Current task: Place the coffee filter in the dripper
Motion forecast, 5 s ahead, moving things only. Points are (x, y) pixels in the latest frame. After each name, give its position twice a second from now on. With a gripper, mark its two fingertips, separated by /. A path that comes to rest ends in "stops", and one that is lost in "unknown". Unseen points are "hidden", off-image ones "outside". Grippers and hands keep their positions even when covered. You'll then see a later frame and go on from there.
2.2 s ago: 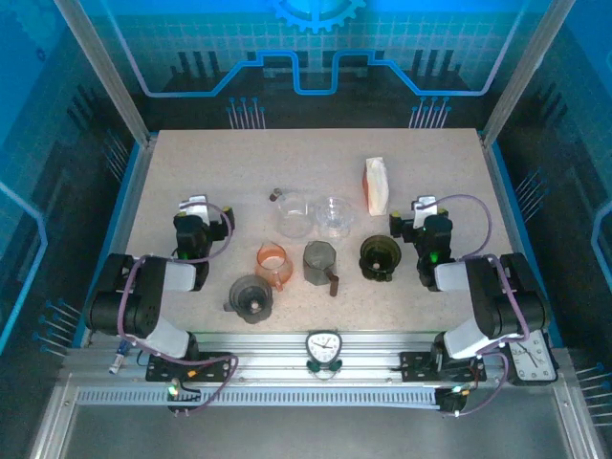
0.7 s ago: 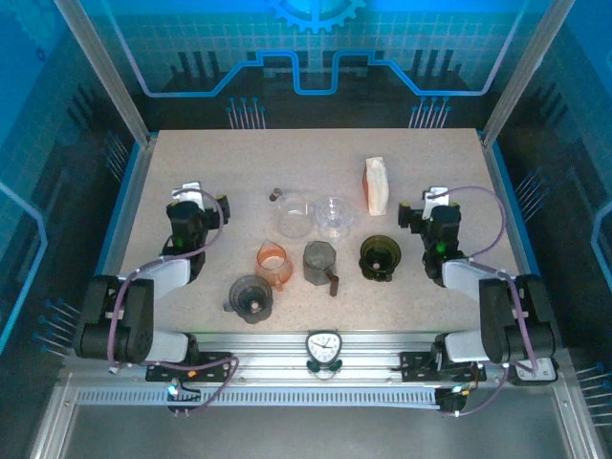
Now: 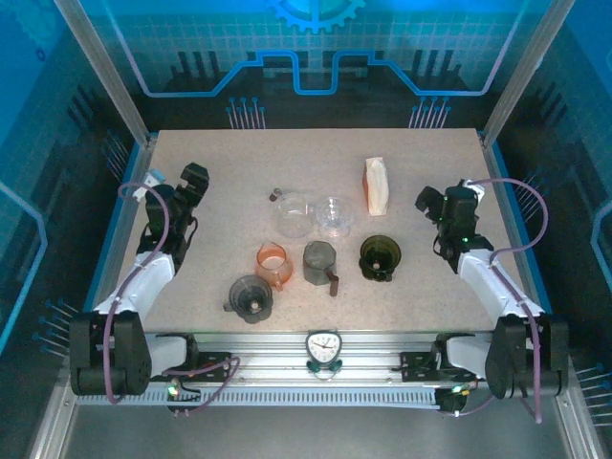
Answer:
gray transparent coffee dripper: (251, 298) (251, 298) (251, 298) (251, 298) (251, 298) (251, 298) (251, 298) (251, 298) (250, 296) (249, 293) (282, 277)
gray pitcher with wooden handle: (320, 265) (320, 265) (320, 265) (320, 269) (320, 273) stops
robot's left gripper: (183, 193)/(197, 169) (233, 207)/(247, 191) (246, 254)/(264, 239) (245, 255)/(264, 240) (244, 258)/(264, 242) (243, 255)/(258, 247) (236, 277)/(253, 273) (226, 290)/(240, 286) (228, 298)/(233, 297) (230, 293)/(232, 293) (225, 264)/(226, 263)
robot's right gripper: (430, 193)/(458, 211) (344, 218)/(373, 213) (329, 252)/(344, 247) (329, 257)/(334, 255) (326, 266)/(335, 262) (329, 258)/(346, 249) (339, 263)/(358, 254) (346, 260)/(365, 251) (346, 258)/(365, 250) (346, 257)/(366, 249) (355, 247)/(377, 240)

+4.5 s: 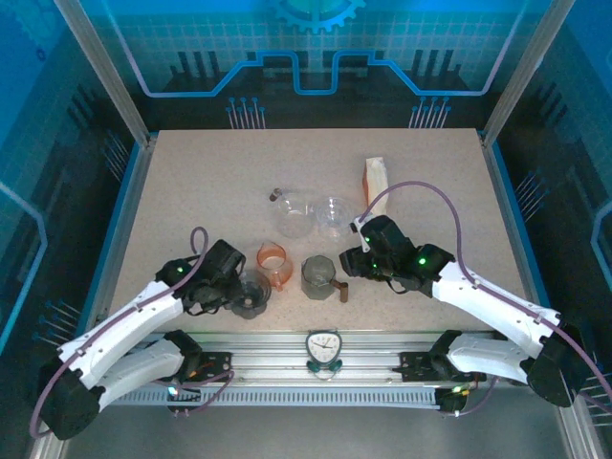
gray transparent coffee dripper: (249, 293) (282, 277) (316, 261) stops
robot's left gripper: (231, 293)/(232, 293) (224, 264)/(226, 264) (296, 258)/(297, 258) (301, 256)/(303, 255) (300, 256)/(301, 256) (296, 258)/(305, 257) (281, 247)/(313, 243) (257, 244)/(287, 239) (251, 250)/(281, 244) (246, 252)/(276, 245) (244, 252)/(274, 244)
robot's right gripper: (346, 257)/(366, 249) (355, 247)/(376, 241) (375, 242)/(397, 239) (375, 243)/(397, 240) (375, 243)/(398, 240) (375, 243)/(398, 240) (373, 243)/(395, 240) (378, 196)/(392, 197) (365, 178)/(375, 178) (362, 180)/(370, 180) (366, 182)/(370, 182)

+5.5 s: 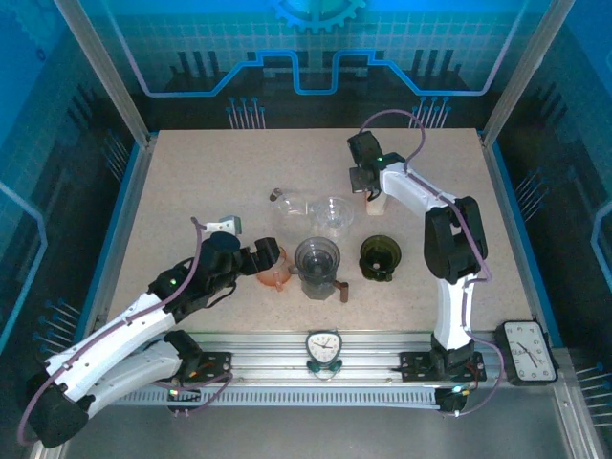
white paper coffee filter: (375, 186) (371, 187) (367, 189) (358, 219) (341, 240) (332, 250) (326, 256) (322, 258) (318, 257) stops
robot's left gripper: (243, 252)/(273, 244) (243, 252)/(273, 245) (243, 253)/(273, 245) (243, 262)/(273, 254) (247, 262)/(278, 255) (253, 264)/(284, 259) (257, 264)/(287, 259) (250, 257)/(279, 249) (254, 250)/(282, 241) (270, 242)/(294, 236) (272, 246)/(296, 240)
robot's right gripper: (368, 181)/(368, 181) (369, 184)/(370, 184) (371, 190)/(372, 190) (369, 221)/(370, 221) (351, 244)/(351, 243) (329, 246)/(329, 246) (319, 252)/(319, 251) (314, 260)/(315, 259) (308, 261)/(324, 247) (324, 247)/(342, 235) (328, 244)/(331, 242)

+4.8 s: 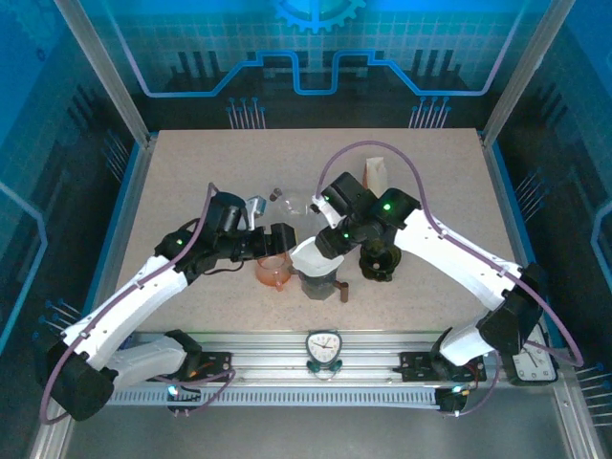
robot's left gripper: (271, 246)/(296, 240) (272, 247)/(297, 241) (282, 255)/(303, 252) (284, 258)/(300, 256) stops
robot's right gripper: (324, 246)/(337, 237) (330, 241)/(331, 241) (331, 243)/(331, 243) (323, 244)/(340, 232) (323, 252)/(345, 239) (319, 258)/(340, 245) (319, 262)/(340, 249) (319, 262)/(339, 249) (319, 261)/(339, 248) (327, 251)/(349, 239) (331, 254)/(354, 242)

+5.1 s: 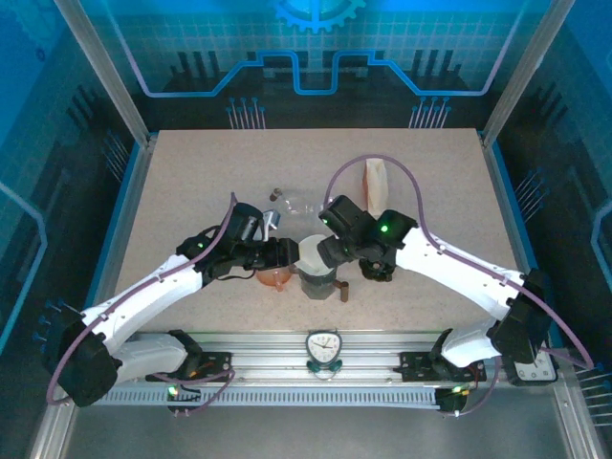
orange glass pitcher: (274, 265) (274, 265) (274, 265) (274, 265) (274, 265) (274, 265) (273, 265) (270, 265) (268, 266) (271, 270) (268, 278)
robot's left gripper: (286, 257)/(299, 255) (286, 257)/(299, 255) (286, 258)/(299, 255) (286, 258)/(300, 256) (283, 256)/(303, 252) (253, 250)/(271, 242) (247, 264)/(263, 256) (249, 260)/(258, 256) (249, 264)/(252, 263) (249, 270)/(249, 270) (246, 278)/(246, 278)
robot's right gripper: (329, 251)/(352, 239) (320, 255)/(342, 242) (319, 259)/(340, 245) (327, 245)/(350, 232) (345, 246)/(370, 235) (360, 255)/(386, 246) (369, 269)/(394, 261) (371, 281)/(396, 272) (358, 293)/(382, 281) (341, 296)/(358, 284) (333, 296)/(350, 283)

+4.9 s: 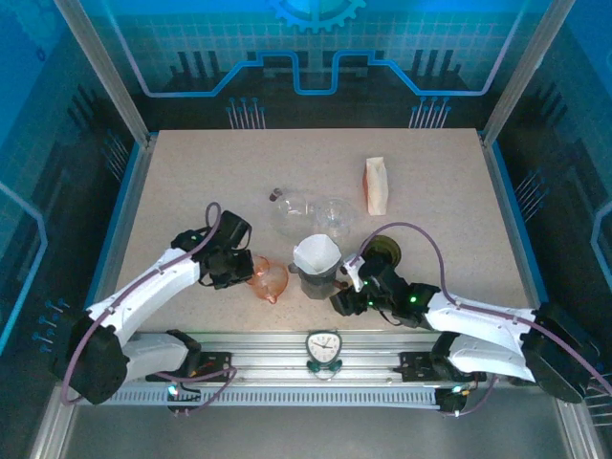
gray transparent coffee dripper: (317, 261) (313, 260) (306, 253) (286, 238) (258, 220) (235, 205) stops
gray pitcher with wooden handle: (320, 278) (318, 278) (311, 270) (293, 256) (266, 237) (245, 223) stops
white paper coffee filter: (317, 254) (314, 252) (306, 244) (286, 230) (257, 212) (233, 197) stops
orange glass pitcher: (268, 277) (269, 283) (268, 286) (266, 290) (263, 294) (264, 296) (279, 291) (293, 286) (306, 287) (318, 289) (318, 289)
robot's left gripper: (245, 277)/(246, 277) (247, 282)/(247, 282) (246, 286)/(246, 285) (244, 289)/(244, 289) (240, 295)/(240, 295) (239, 297)/(240, 297) (242, 293)/(242, 293) (280, 279)/(280, 279) (299, 277)/(306, 279) (303, 260)/(330, 265) (280, 269)/(310, 273)
robot's right gripper: (334, 296)/(350, 283) (326, 292)/(342, 279) (319, 288)/(334, 275) (297, 274)/(312, 261) (265, 250)/(278, 238) (249, 241)/(263, 230) (273, 257)/(288, 245) (320, 250)/(340, 240) (356, 256)/(379, 249) (359, 249)/(383, 244) (345, 214)/(364, 215)

